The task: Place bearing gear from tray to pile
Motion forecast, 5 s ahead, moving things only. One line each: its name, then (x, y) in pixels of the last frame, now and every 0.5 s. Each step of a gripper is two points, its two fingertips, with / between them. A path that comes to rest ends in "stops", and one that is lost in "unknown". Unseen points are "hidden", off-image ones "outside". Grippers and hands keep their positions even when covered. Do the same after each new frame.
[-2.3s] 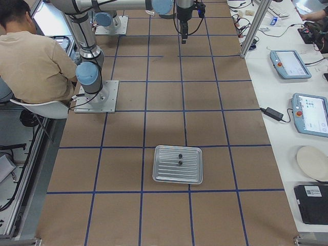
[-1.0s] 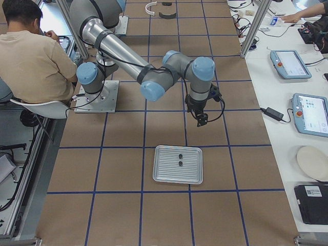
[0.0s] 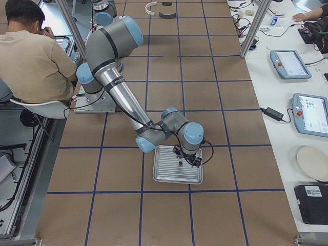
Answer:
robot's left gripper: outside outside outside outside outside outside outside outside outside (166, 3)/(167, 10) (167, 29)/(168, 36)
robot's right gripper: (179, 157)/(193, 166) (175, 161)/(189, 167) (177, 163)/(186, 167) (180, 164)/(184, 166) (186, 149)/(190, 151) (189, 102)/(192, 104) (181, 65)/(182, 67) (171, 51)/(171, 53) (170, 48)/(171, 51) (181, 54)/(184, 63) (187, 83)/(192, 94)

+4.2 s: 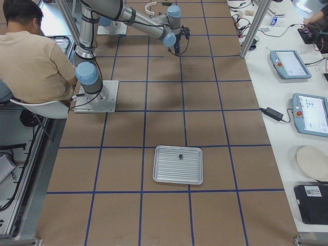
robot's left gripper: outside/(167, 0) (167, 15)/(168, 22) (168, 37)/(169, 44) (168, 43)/(169, 50) (168, 46)/(168, 51) (169, 46)/(169, 50) (169, 46)/(169, 48) (172, 36)/(172, 38) (170, 7)/(170, 8) outside (163, 4)/(163, 5)
robot's right gripper: (175, 48)/(176, 55) (184, 62)/(189, 72) (184, 102)/(190, 114) (176, 137)/(181, 151) (179, 149)/(184, 163) (178, 149)/(182, 162) (179, 151)/(183, 162) (179, 152)/(182, 161) (180, 154)/(181, 158) (184, 143)/(185, 146) (184, 97)/(185, 100)

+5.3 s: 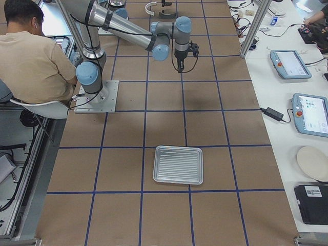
robot's left gripper: (164, 4)/(163, 6) outside/(165, 4) outside/(170, 2) (170, 5)/(172, 12) (169, 27)/(172, 35) (165, 40)/(168, 48) (165, 43)/(167, 50) (166, 45)/(167, 48) (166, 45)/(167, 47) (169, 41)/(169, 42) (170, 15)/(171, 17)
robot's right gripper: (180, 72)/(180, 74) (170, 53)/(169, 55) (166, 47)/(166, 49) (177, 44)/(178, 52) (185, 43)/(186, 53) (177, 33)/(178, 43) (171, 34)/(172, 45) (172, 33)/(173, 43) (172, 34)/(172, 43) (170, 34)/(171, 43) (173, 32)/(173, 42)

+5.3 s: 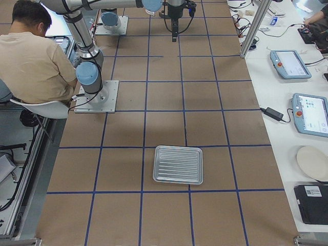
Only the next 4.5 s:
robot's left gripper: outside/(168, 1) outside (164, 3)/(163, 5) outside/(164, 5) outside outside outside outside outside outside

